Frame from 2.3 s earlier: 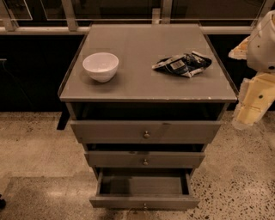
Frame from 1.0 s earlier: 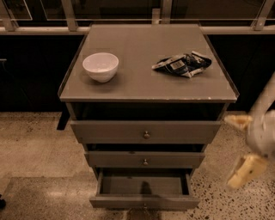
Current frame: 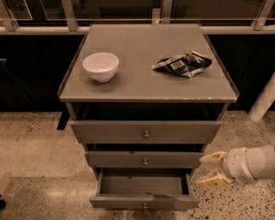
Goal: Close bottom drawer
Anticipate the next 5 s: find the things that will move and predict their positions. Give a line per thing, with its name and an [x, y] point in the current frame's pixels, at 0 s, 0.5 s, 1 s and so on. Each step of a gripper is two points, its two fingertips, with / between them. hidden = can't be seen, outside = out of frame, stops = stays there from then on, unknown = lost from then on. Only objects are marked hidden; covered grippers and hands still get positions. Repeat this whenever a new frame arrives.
robot gripper with yellow fingers: [200, 160]/[196, 183] [199, 165]/[197, 178] [197, 170]/[198, 173] [193, 179]/[194, 182] [189, 187]/[189, 190] [180, 193]/[180, 196] [177, 194]/[177, 198] [175, 199]/[176, 202] [173, 200]/[173, 204] [170, 200]/[171, 203] [170, 199]/[171, 202]

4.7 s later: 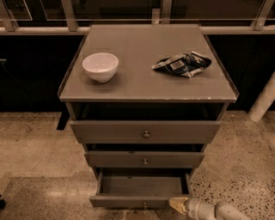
gray wooden drawer with brass knob: [144, 188] [144, 185] [144, 179] [144, 178] [144, 177] [144, 174] stops
robot gripper with yellow fingers: [169, 200]/[170, 203] [169, 198]/[170, 201] [166, 192]/[167, 195] [164, 190]/[164, 193] [164, 188]/[164, 191] [161, 183]/[161, 186] [160, 180]/[160, 183] [161, 181]/[161, 184] [162, 182]/[162, 186] [163, 183]/[162, 187] [165, 182]/[160, 189]

